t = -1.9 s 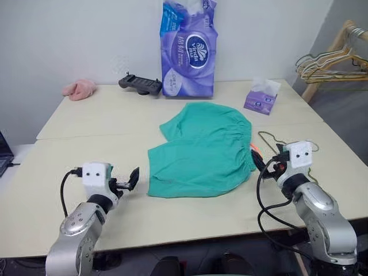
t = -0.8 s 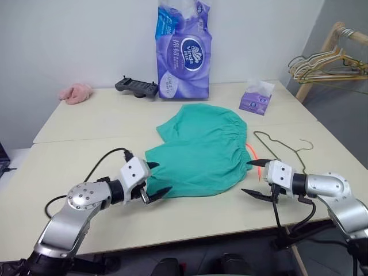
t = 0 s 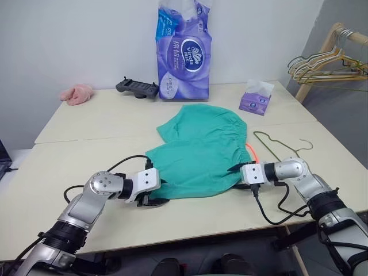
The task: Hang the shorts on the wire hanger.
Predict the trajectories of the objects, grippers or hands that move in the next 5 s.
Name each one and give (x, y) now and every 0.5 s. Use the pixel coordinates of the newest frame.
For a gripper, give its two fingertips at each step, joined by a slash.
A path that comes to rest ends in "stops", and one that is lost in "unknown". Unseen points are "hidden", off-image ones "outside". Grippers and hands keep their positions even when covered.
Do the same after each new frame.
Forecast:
green shorts: (199, 152) (186, 105) (173, 59) (164, 100) (167, 149) (169, 169) (164, 172) (169, 172) (160, 170) (158, 168) (159, 166)
olive green wire hanger: (286, 154) (284, 152) (281, 150) (274, 147) (282, 152) (283, 153) (279, 152) (282, 151) (273, 149) stops
left gripper: (167, 182)/(170, 200) (141, 107)/(144, 118) (115, 32)/(117, 37) (123, 112)/(124, 114) (121, 188)/(123, 191) (122, 220)/(124, 224) (119, 212)/(116, 246) (148, 193)/(138, 223) (155, 185)/(154, 209) (143, 186)/(144, 207) (126, 196)/(123, 220)
right gripper: (229, 186)/(227, 170) (218, 124)/(218, 114) (208, 63)/(208, 58) (199, 117)/(199, 114) (204, 173)/(204, 171) (212, 204)/(210, 199) (227, 221)/(225, 193) (243, 219)/(241, 191) (243, 190)/(250, 168) (224, 194)/(228, 168) (206, 203)/(204, 175)

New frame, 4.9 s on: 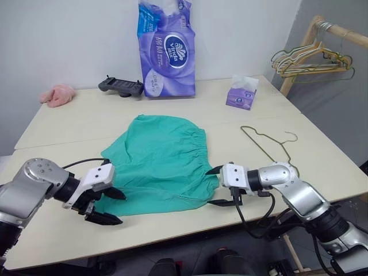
green shorts: (159, 166) (162, 165) (163, 165) (163, 176) (165, 183) (164, 187) (161, 188) (160, 190) (156, 192) (153, 194) (153, 195)
olive green wire hanger: (272, 149) (278, 150) (279, 150) (279, 150) (281, 151) (280, 151) (277, 150) (277, 149) (272, 148) (268, 146) (268, 146)
left gripper: (127, 198)/(123, 223) (126, 185)/(125, 208) (123, 196)/(122, 213) (122, 224)/(124, 233) (123, 237)/(119, 253) (126, 243)/(116, 266) (128, 236)/(120, 256) (168, 180)/(168, 195) (219, 150)/(224, 164) (236, 149)/(244, 170) (234, 147)/(244, 171)
right gripper: (207, 202)/(205, 174) (204, 209)/(200, 181) (202, 203)/(199, 189) (208, 208)/(210, 201) (209, 213)/(211, 209) (215, 233)/(212, 215) (224, 245)/(215, 212) (236, 193)/(241, 172) (272, 158)/(289, 148) (286, 157)/(305, 150) (282, 160)/(293, 154)

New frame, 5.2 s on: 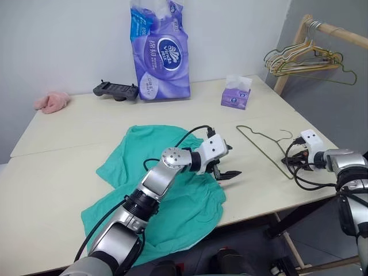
olive green wire hanger: (268, 146) (267, 148) (290, 101) (229, 100) (223, 103) (224, 106) (222, 113) (222, 129) (220, 132) (221, 131) (238, 135)
left gripper: (233, 148)/(242, 172) (233, 147)/(243, 171) (205, 104)/(220, 121) (210, 124)/(218, 143) (213, 127)/(217, 137) (203, 125)/(206, 131) (190, 124)/(192, 126) (190, 130)/(190, 132) (190, 132)/(190, 134) (191, 130)/(191, 133) (174, 117)/(178, 138)
right gripper: (281, 160)/(289, 157) (286, 159)/(288, 158) (316, 97)/(318, 94) (262, 82)/(263, 79) (253, 78)/(254, 75) (251, 107)/(256, 89) (252, 132)/(259, 103) (251, 137)/(254, 111) (252, 133)/(251, 117) (252, 127)/(252, 124) (271, 142)/(272, 140)

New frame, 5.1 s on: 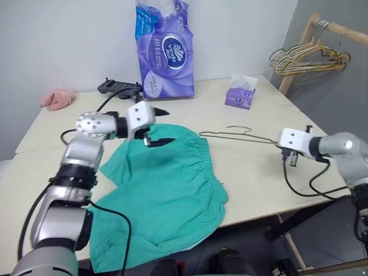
green shorts: (156, 195) (157, 194) (161, 192) (162, 191) (162, 191) (162, 187) (164, 181) (162, 174) (160, 167) (157, 162) (155, 160)
olive green wire hanger: (241, 136) (258, 158) (260, 164) (262, 165) (252, 167) (241, 155) (233, 133) (217, 113) (201, 104) (192, 99) (184, 94)
left gripper: (170, 114)/(176, 139) (160, 157)/(168, 180) (159, 167)/(171, 188) (156, 162)/(170, 182) (155, 161)/(168, 180) (153, 152)/(167, 172) (152, 138)/(165, 159) (151, 93)/(162, 119) (155, 77)/(162, 105) (162, 87)/(167, 110) (161, 93)/(165, 108)
right gripper: (275, 145)/(276, 143) (284, 188)/(285, 187) (283, 201)/(284, 200) (285, 204)/(286, 202) (275, 206)/(276, 204) (262, 193)/(263, 191) (251, 169)/(253, 167) (241, 141)/(243, 139) (234, 123)/(235, 120) (229, 114)/(230, 111) (223, 115)/(225, 111)

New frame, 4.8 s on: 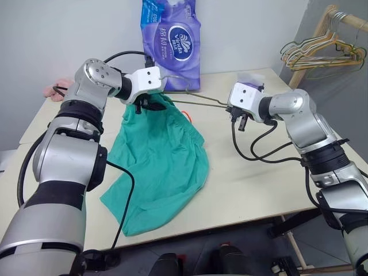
green shorts: (155, 161) (155, 160) (155, 158) (156, 157) (155, 160) (154, 160) (157, 162) (175, 153) (185, 151) (189, 148) (192, 142)
olive green wire hanger: (187, 97) (180, 90) (172, 83) (160, 70) (152, 74) (151, 76) (152, 83) (155, 106) (158, 113) stops
left gripper: (163, 91)/(167, 108) (159, 96)/(162, 108) (155, 101)/(156, 108) (152, 103)/(153, 105) (145, 111)/(147, 113) (143, 113)/(144, 114) (144, 118)/(145, 120) (146, 139)/(147, 141) (147, 143)/(148, 145) (146, 141)/(147, 143) (146, 138)/(147, 140)
right gripper: (225, 110)/(227, 108) (219, 122)/(224, 117) (212, 134)/(221, 127) (200, 144)/(204, 142) (189, 138)/(190, 136) (179, 131)/(181, 128) (193, 132)/(194, 131) (211, 110)/(211, 108) (218, 106)/(217, 102) (220, 102)/(219, 99) (222, 100)/(221, 96)

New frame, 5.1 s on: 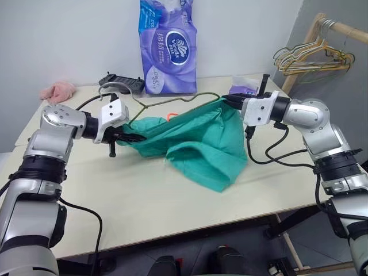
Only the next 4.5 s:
green shorts: (193, 141) (190, 131) (189, 128) (188, 130) stops
olive green wire hanger: (159, 112) (159, 117) (161, 116) (166, 118) (170, 120) (174, 118) (178, 117) (181, 116) stops
left gripper: (145, 137)/(147, 139) (143, 139)/(144, 141) (144, 133)/(145, 135) (144, 132)/(145, 134) (144, 132)/(145, 133) (147, 130)/(148, 132) (150, 129)/(151, 131) stops
right gripper: (222, 99)/(221, 96) (219, 103)/(217, 100) (221, 105)/(220, 102) (226, 112)/(224, 109) (228, 116)/(227, 113) (214, 117)/(213, 107) (200, 118)/(200, 101) (189, 125)/(189, 99) (225, 124)/(232, 100) (209, 132)/(215, 109)

